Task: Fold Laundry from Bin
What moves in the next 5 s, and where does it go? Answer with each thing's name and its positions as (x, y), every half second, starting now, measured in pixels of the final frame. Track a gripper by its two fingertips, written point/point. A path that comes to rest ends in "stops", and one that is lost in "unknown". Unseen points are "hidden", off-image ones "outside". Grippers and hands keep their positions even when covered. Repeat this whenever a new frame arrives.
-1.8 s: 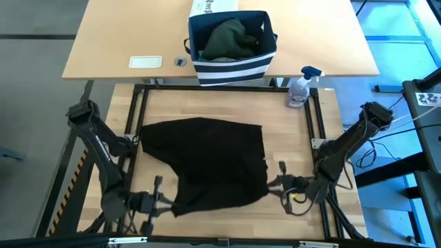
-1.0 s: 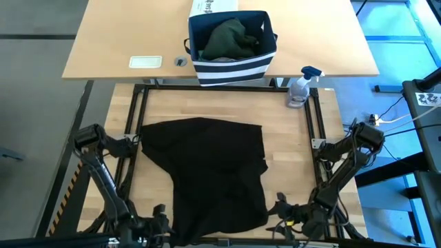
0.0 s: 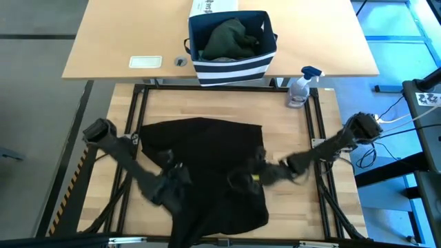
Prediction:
black t-shirt: (212, 175) (212, 175) (212, 175) (212, 175) (212, 172) (212, 167) (212, 160) stops
robot's left gripper: (181, 161)/(182, 166) (180, 134)/(182, 138) (179, 126)/(181, 129) (178, 129)/(180, 132) (180, 123)/(180, 123) (183, 100)/(183, 100) (186, 93)/(187, 94) (200, 107)/(201, 112) (201, 156)/(201, 161) (185, 190)/(185, 195) (194, 194)/(195, 198)
robot's right gripper: (238, 172)/(241, 160) (238, 135)/(242, 126) (244, 124)/(249, 117) (246, 128)/(249, 122) (249, 121)/(250, 119) (257, 104)/(257, 104) (259, 100)/(260, 98) (256, 106)/(261, 99) (255, 145)/(259, 137) (244, 164)/(247, 155) (241, 172)/(243, 163)

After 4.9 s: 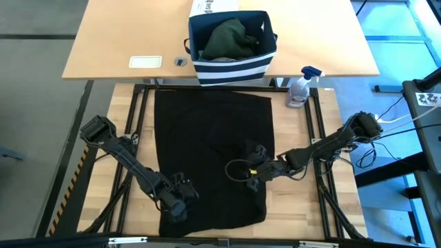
robot's left gripper: (191, 196)/(191, 201) (200, 185)/(201, 189) (204, 182)/(205, 186) (206, 179)/(206, 184) (208, 180)/(208, 184) (210, 180)/(210, 185) (182, 198)/(181, 202) (180, 200)/(180, 204) (182, 195)/(182, 198) (178, 193)/(178, 193) (138, 207)/(138, 207)
robot's right gripper: (239, 171)/(242, 163) (254, 175)/(259, 167) (264, 168)/(270, 161) (255, 182)/(259, 175) (266, 169)/(270, 164) (258, 164)/(262, 158) (252, 163)/(254, 156) (247, 166)/(250, 158) (246, 166)/(248, 158) stops

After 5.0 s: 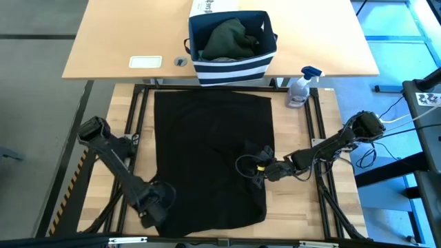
black t-shirt: (211, 161) (205, 167) (202, 170) (207, 169) (220, 165) (227, 163) stops
robot's left gripper: (138, 207)/(138, 207) (129, 212)/(131, 216) (172, 188)/(173, 192) (185, 169)/(186, 173) (196, 162)/(198, 166) (193, 196)/(193, 200) (189, 206)/(189, 210) (186, 197)/(187, 204) (188, 194)/(188, 202) (186, 199)/(186, 204) (186, 201)/(186, 201)
robot's right gripper: (244, 169)/(247, 161) (244, 169)/(247, 161) (245, 169)/(248, 161) (251, 165)/(255, 158) (272, 153)/(278, 148) (267, 151)/(273, 146) (260, 153)/(265, 147) stops

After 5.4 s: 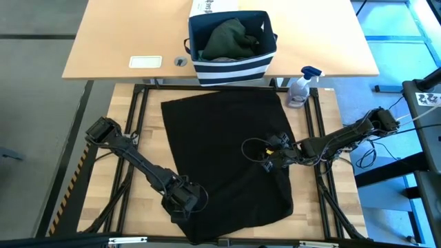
robot's left gripper: (187, 205)/(187, 206) (188, 202)/(188, 208) (189, 204)/(188, 210) (189, 207)/(189, 213) (191, 205)/(190, 211) (191, 204)/(191, 211) (191, 206)/(191, 212) (189, 212)/(189, 212) (172, 228)/(172, 228) outside (156, 233)/(156, 240)

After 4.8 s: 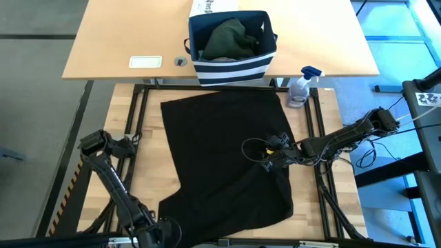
black t-shirt: (224, 167) (224, 167) (223, 165) (219, 162) (214, 158) stops
robot's left gripper: (151, 243)/(151, 247) (184, 202)/(184, 208) (194, 177)/(194, 181) (183, 162)/(184, 166) (182, 161)/(182, 165) (198, 164)/(199, 169) (206, 167)/(206, 172) stops
robot's right gripper: (258, 152)/(262, 145) (254, 154)/(258, 147) (251, 155)/(255, 147) (252, 151)/(256, 143) (256, 145)/(260, 138) (265, 162)/(270, 156) (271, 152)/(277, 147) (258, 144)/(263, 139) (267, 144)/(271, 140) (268, 146)/(272, 142) (266, 142)/(266, 142)

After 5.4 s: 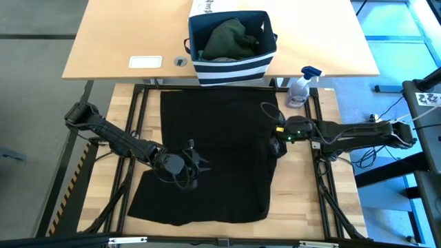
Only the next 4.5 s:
robot's left gripper: (210, 164)/(210, 169) (225, 155)/(224, 162) (240, 148)/(240, 159) (239, 147)/(239, 158) (240, 146)/(238, 158) (242, 153)/(238, 165) (237, 169)/(232, 177) (234, 173)/(230, 179) (233, 175)/(233, 175) (228, 182)/(228, 182)
robot's right gripper: (258, 138)/(258, 138) (254, 147)/(254, 147) (243, 148)/(243, 148) (241, 154)/(241, 154) (243, 166)/(243, 166) (236, 169)/(236, 169) (233, 170)/(233, 170) (234, 171)/(234, 171) (234, 172)/(234, 171) (249, 157)/(250, 150)

